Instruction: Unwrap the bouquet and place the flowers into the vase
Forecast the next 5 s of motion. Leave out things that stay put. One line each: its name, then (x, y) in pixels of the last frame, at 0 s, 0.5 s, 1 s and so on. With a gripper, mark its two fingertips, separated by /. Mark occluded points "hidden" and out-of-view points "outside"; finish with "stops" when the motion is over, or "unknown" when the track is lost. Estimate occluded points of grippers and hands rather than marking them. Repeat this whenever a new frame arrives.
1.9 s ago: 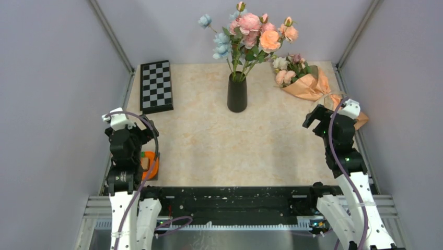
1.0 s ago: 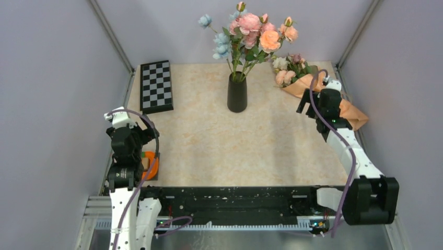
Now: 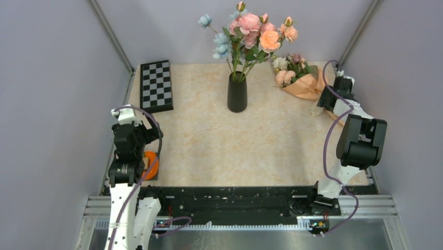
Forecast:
bouquet wrapped in peach paper: (316, 90) (315, 90) (312, 91) (302, 95) (300, 96) (297, 97) (294, 98) (292, 99) (293, 99) (281, 114) (265, 127)
cream ribbon: (327, 102) (327, 102) (321, 104) (306, 108) (303, 108) (300, 108) (295, 109) (291, 110) (293, 110) (279, 126) (261, 139)
robot's right gripper: (323, 106)/(337, 110) (328, 110)/(330, 111) (321, 114)/(321, 114) (297, 115)/(297, 115) (285, 110)/(293, 112) (305, 100)/(319, 104) (299, 107)/(312, 110) (292, 106)/(305, 109) (296, 108)/(298, 109) (284, 124)/(285, 124) (265, 138)/(267, 139)

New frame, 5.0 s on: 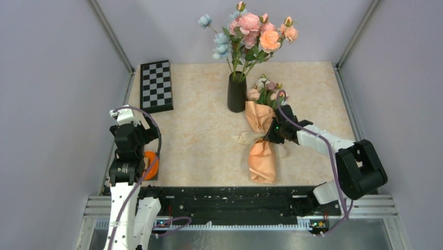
robot's left gripper: (133, 132)/(154, 124) (133, 132)/(154, 124) (132, 132)/(154, 124) (132, 132)/(153, 124) (133, 131)/(155, 124) (133, 131)/(154, 124) (133, 131)/(154, 124) (133, 131)/(154, 124) (133, 131)/(154, 124) (134, 131)/(156, 124) (167, 133)/(186, 130)
robot's right gripper: (265, 139)/(266, 139) (261, 141)/(263, 142) (263, 136)/(272, 139) (249, 130)/(259, 131) (231, 123)/(240, 123) (229, 119)/(237, 119) (232, 117)/(240, 117) (231, 116)/(239, 115) (229, 117)/(239, 115) (226, 124)/(238, 121) (234, 123)/(246, 120)

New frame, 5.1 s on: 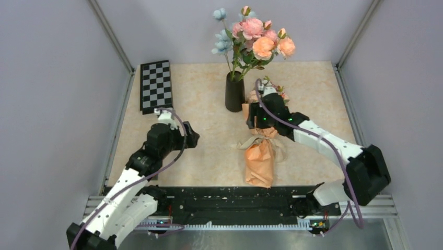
robot's left gripper: (180, 137)/(198, 135) (225, 137)/(240, 137) (238, 136)/(249, 139) (245, 139)/(253, 141) (249, 138)/(255, 140) (255, 136)/(255, 136) (250, 131)/(253, 133) (239, 143)/(247, 148) (242, 142)/(249, 149) (245, 146)/(250, 152) (250, 146)/(250, 146)
robot's right gripper: (248, 122)/(260, 120) (279, 130)/(288, 131) (277, 146)/(282, 148) (273, 151)/(278, 152) (273, 152)/(277, 153) (275, 145)/(275, 145) (279, 136)/(282, 136) (282, 132)/(290, 133) (281, 133)/(290, 135) stops

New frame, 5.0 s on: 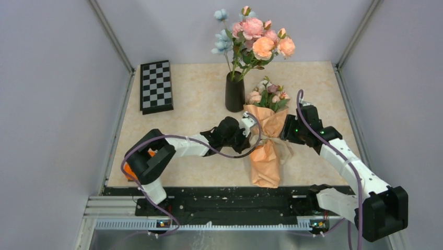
bouquet wrapped in peach paper: (267, 131) (266, 131) (262, 131) (258, 132) (256, 132) (257, 132) (259, 131) (263, 130) (264, 130) (267, 130) (269, 130)
cream ribbon: (268, 144) (266, 145) (260, 145) (254, 144) (253, 144) (253, 144) (255, 144) (260, 142) (262, 142) (265, 143) (267, 144)
robot's left gripper: (250, 146)/(250, 146) (252, 137)/(252, 137) (246, 137)/(246, 137) (235, 134)/(235, 134) (223, 129)/(238, 136) (219, 144)/(234, 150) (226, 148)/(237, 155) (236, 147)/(245, 154) (242, 144)/(249, 151) (246, 140)/(254, 148) (248, 139)/(256, 149)
robot's right gripper: (280, 136)/(289, 138) (280, 137)/(292, 140) (276, 147)/(286, 151) (263, 150)/(272, 152) (261, 142)/(272, 144) (252, 152)/(258, 153) (265, 146)/(265, 146) (269, 149)/(269, 149) stops

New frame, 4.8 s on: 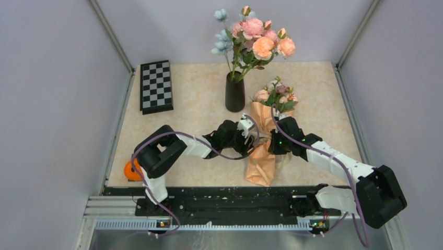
bouquet wrapped in peach paper: (269, 130) (269, 130) (269, 130) (269, 130) (267, 130) (261, 131) (256, 132) stops
cream ribbon: (267, 144) (267, 144) (267, 144) (267, 144) (266, 144) (261, 146) (256, 147) (251, 147) stops
robot's left gripper: (246, 140)/(254, 148) (251, 139)/(257, 146) (254, 140)/(254, 140) (253, 140)/(253, 140) (250, 144)/(250, 144) (241, 143)/(241, 143) (233, 144)/(233, 144) (231, 143)/(231, 143) (228, 142)/(228, 142) stops
robot's right gripper: (269, 150)/(269, 150) (268, 150)/(268, 150) (267, 150)/(267, 150) (267, 150)/(267, 150) (264, 149)/(270, 149) (275, 140)/(285, 142) (279, 150)/(289, 152) (260, 156)/(267, 156) (261, 151)/(268, 150) (266, 144)/(273, 148) (265, 141)/(270, 147)

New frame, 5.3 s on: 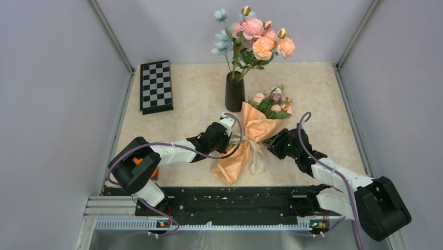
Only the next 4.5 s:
robot's left gripper: (228, 144)/(228, 144) (228, 144)/(228, 144) (228, 144)/(228, 144) (228, 144)/(228, 144) (227, 143)/(227, 143) (224, 140)/(224, 140) (221, 139)/(221, 139) (217, 139)/(217, 139) (213, 137)/(213, 137) (207, 137)/(207, 137)
robot's right gripper: (263, 141)/(268, 147) (263, 143)/(267, 149) (260, 144)/(264, 149) (260, 146)/(261, 147) (264, 144)/(264, 144) (269, 145)/(269, 145) (273, 144)/(273, 144) (278, 147)/(278, 147) (283, 146)/(283, 146) (287, 145)/(287, 145)

